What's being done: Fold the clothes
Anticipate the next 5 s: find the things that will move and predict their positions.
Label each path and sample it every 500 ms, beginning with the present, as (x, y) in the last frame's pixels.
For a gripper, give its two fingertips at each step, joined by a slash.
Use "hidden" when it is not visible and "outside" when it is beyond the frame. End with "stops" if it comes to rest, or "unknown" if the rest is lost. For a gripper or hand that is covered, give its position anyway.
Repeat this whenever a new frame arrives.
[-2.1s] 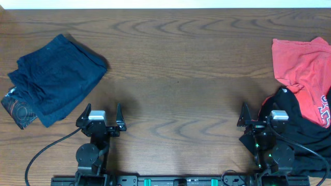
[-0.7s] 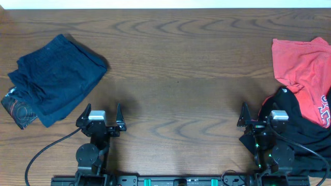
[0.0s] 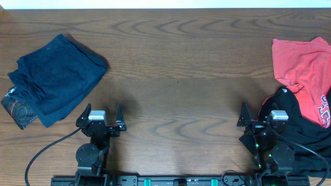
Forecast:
red soccer T-shirt: (304, 80) (304, 80) (304, 80) (304, 80) (302, 76) (294, 57) (280, 59) (283, 80) (283, 80) (282, 78) (276, 68)
black garment with white logos: (295, 137) (295, 137) (295, 137) (295, 137) (294, 131) (288, 101) (278, 99) (291, 120) (291, 120) (289, 119) (283, 114)
robot's left gripper: (91, 105)/(119, 105) (97, 107)/(122, 106) (101, 102)/(127, 100) (115, 105)/(137, 104) stops
robot's right gripper: (244, 103)/(272, 104) (242, 104)/(270, 105) (245, 102)/(272, 106) (250, 115)/(274, 126) (274, 115)/(274, 115) (302, 60)/(302, 60) (308, 78)/(308, 78) outside (289, 86)/(306, 94) (274, 85)/(278, 87) (259, 55)/(259, 55)

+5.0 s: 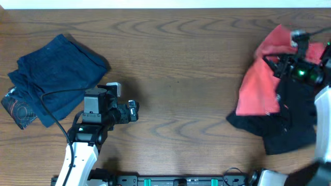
red soccer T-shirt: (276, 68) (232, 80) (230, 79) (230, 79) (227, 79) (211, 80) (189, 79) (188, 79) (179, 82) (170, 83) (170, 83)
black garment with white logos: (283, 114) (257, 106) (257, 105) (257, 105) (253, 105) (233, 104) (206, 103) (210, 103) (240, 101) (272, 106) (273, 107)
robot's left gripper: (116, 105)/(138, 104) (116, 105)/(138, 104) (121, 89)/(142, 87) (171, 93)/(188, 93) (195, 95)/(204, 95) (162, 87)/(163, 87) (148, 85)/(148, 84) (148, 85)/(148, 85) (134, 89)/(134, 89) (125, 88)/(126, 88) (124, 90)/(127, 89)
robot's right gripper: (259, 55)/(259, 55) (182, 61)/(184, 57) (238, 83)/(253, 83) (240, 105)/(258, 107) (240, 106)/(258, 108) (249, 103)/(249, 103) (216, 100)/(228, 99) (213, 107)/(213, 107) (307, 96)/(307, 96) (317, 84)/(324, 89) (235, 96)/(240, 96)

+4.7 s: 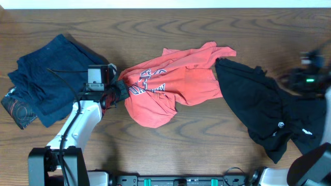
red soccer T-shirt: (170, 83) (170, 83) (170, 83) (172, 83) (173, 81) (170, 74) (164, 72) (164, 74) (164, 87) (161, 95) (158, 95)
black garment with white logos: (274, 107) (273, 107) (295, 110) (303, 112) stops
robot's left gripper: (125, 89)/(126, 88) (123, 90)/(127, 88) (123, 90)/(127, 89) (125, 99)/(142, 92) (141, 115)/(148, 112) (105, 59)/(117, 55) (132, 100)/(152, 91) (165, 92)/(165, 91) (138, 125)/(139, 124) (123, 127)/(123, 127) (107, 128)/(108, 127)
robot's right gripper: (271, 81)/(280, 84) (230, 100)/(236, 100) (287, 95)/(302, 99) (277, 76)/(291, 83) (252, 84)/(266, 87) (252, 87)/(266, 90) (251, 88)/(266, 91) (251, 88)/(266, 92) (235, 89)/(248, 91) (217, 86)/(231, 88) (221, 81)/(235, 86)

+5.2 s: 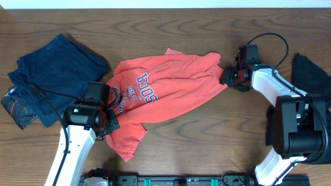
red soccer T-shirt: (157, 95) (156, 95) (176, 78) (209, 72) (204, 76) (204, 23) (197, 28) (189, 73) (190, 78) (190, 77) (189, 73)
robot's left gripper: (105, 127)/(105, 127) (104, 124)/(104, 124) (108, 81)/(109, 80) (87, 49)/(88, 49) (110, 24)/(111, 24) outside (113, 59)/(113, 58) (117, 116)/(129, 112) (116, 118)/(132, 114) (121, 120)/(134, 115) (109, 92)/(110, 91)
robot's right gripper: (220, 79)/(232, 84) (225, 78)/(225, 78) (284, 45)/(284, 45) outside (327, 30)/(327, 30) outside (310, 60)/(310, 60) (293, 101)/(293, 101) (300, 103)/(300, 103) (299, 103)/(299, 103) (295, 101)/(295, 101)

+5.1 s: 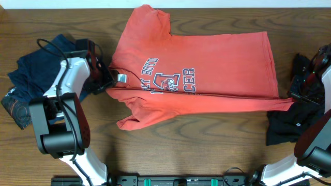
red soccer T-shirt: (189, 72) (189, 73) (189, 75) (189, 78) (189, 73) (189, 68) (189, 66) (189, 66) (190, 71) (191, 81) (192, 89)
robot's left gripper: (104, 90)/(111, 86) (120, 118)/(137, 111) (139, 133)/(140, 132) (126, 132)/(126, 132) (127, 91)/(127, 91) (125, 80)/(126, 79) (115, 78)/(125, 74) (114, 96)/(124, 92) (112, 105)/(122, 101) (111, 131)/(122, 126) (107, 86)/(125, 81)
robot's right gripper: (295, 101)/(295, 101) (295, 100)/(295, 100) (295, 100)/(295, 100) (294, 109)/(294, 109) (290, 90)/(290, 90) (285, 70)/(285, 70) (280, 65)/(289, 68) (267, 97)/(276, 100) (275, 103)/(276, 103) (287, 119)/(287, 119) (285, 86)/(294, 91)

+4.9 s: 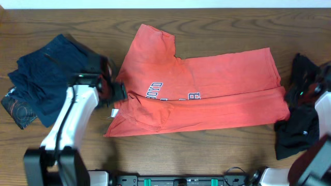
red soccer T-shirt: (192, 89) (192, 89) (192, 89) (193, 90) (194, 91) (194, 91) (194, 92) (194, 94) (196, 105) (197, 110) (197, 110)
robot's left gripper: (107, 98)/(125, 93) (116, 51)/(134, 48) (127, 46)/(142, 46) (144, 52)/(144, 52) (137, 65)/(138, 65) (141, 67)/(141, 67) (141, 66)/(142, 66) (130, 58)/(130, 57) (126, 86)/(126, 85) (128, 107)/(129, 106) (119, 122)/(129, 120)
robot's right gripper: (285, 94)/(291, 98) (262, 83)/(273, 86) (255, 85)/(267, 88) (259, 71)/(267, 72) (256, 56)/(271, 58) (260, 47)/(274, 50) (266, 51)/(266, 51) (276, 56)/(276, 56) (293, 82)/(293, 82) (295, 86)/(295, 86) (290, 94)/(295, 96)

